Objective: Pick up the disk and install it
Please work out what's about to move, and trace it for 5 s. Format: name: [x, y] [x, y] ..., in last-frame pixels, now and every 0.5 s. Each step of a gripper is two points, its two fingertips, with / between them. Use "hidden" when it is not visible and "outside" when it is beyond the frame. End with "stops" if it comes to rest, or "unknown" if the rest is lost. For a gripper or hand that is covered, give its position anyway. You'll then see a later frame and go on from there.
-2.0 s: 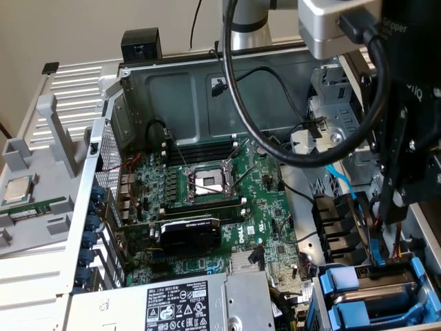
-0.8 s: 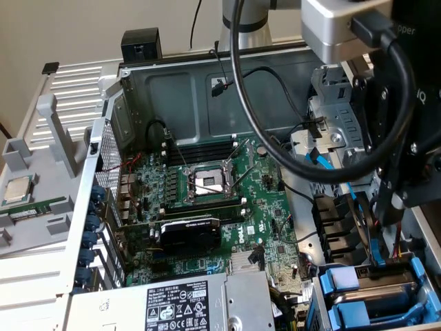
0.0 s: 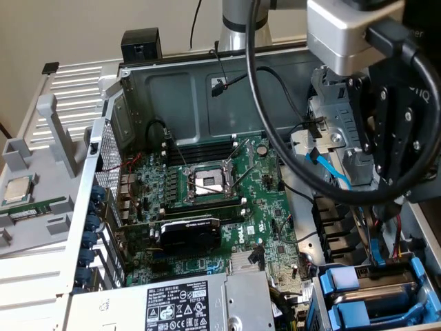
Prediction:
black two-finger robot gripper: [384, 216]/[389, 220] [382, 214]/[388, 218] [381, 213]/[387, 217] [379, 212]/[385, 215] [378, 210]/[384, 213] [377, 210]/[383, 212] [376, 209]/[382, 212] [375, 209]/[382, 211] [375, 207]/[382, 209] stops

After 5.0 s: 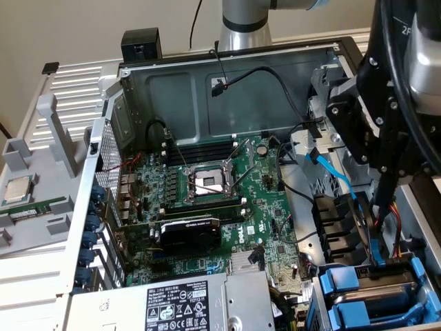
black two-finger robot gripper: [377, 205]/[384, 206] [378, 204]/[384, 206] [378, 203]/[384, 205] [378, 203]/[384, 205] [378, 203]/[384, 205] [378, 203]/[383, 205] [379, 205]/[384, 207] [380, 206]/[385, 209] [381, 208]/[385, 211] [382, 210]/[386, 213] [383, 214]/[387, 217]

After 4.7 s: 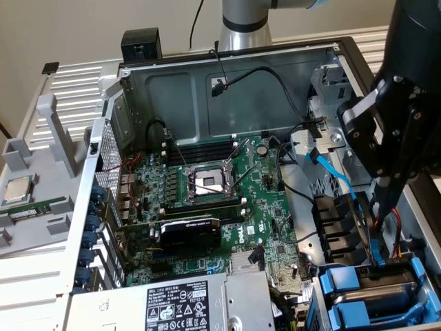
black two-finger robot gripper: [382, 211]/[387, 214] [383, 217]/[388, 219] [384, 222]/[389, 225] [385, 228]/[390, 231] [386, 235]/[391, 237] [387, 242]/[392, 245] [388, 249]/[392, 251] [386, 255]/[390, 257] [384, 260]/[388, 262] [382, 264]/[387, 266] [381, 265]/[386, 267]

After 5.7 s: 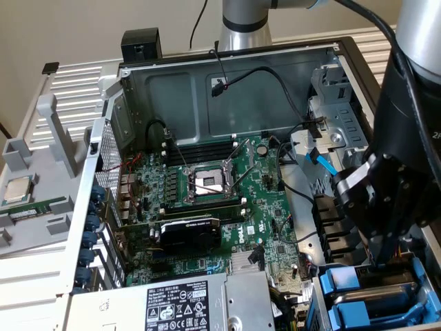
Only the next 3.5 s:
black two-finger robot gripper: [378, 263]/[384, 265] [377, 264]/[383, 266] [377, 265]/[382, 267] [377, 265]/[382, 267] [382, 255]/[387, 257] [392, 234]/[397, 237] [396, 220]/[400, 223] [396, 210]/[400, 212]

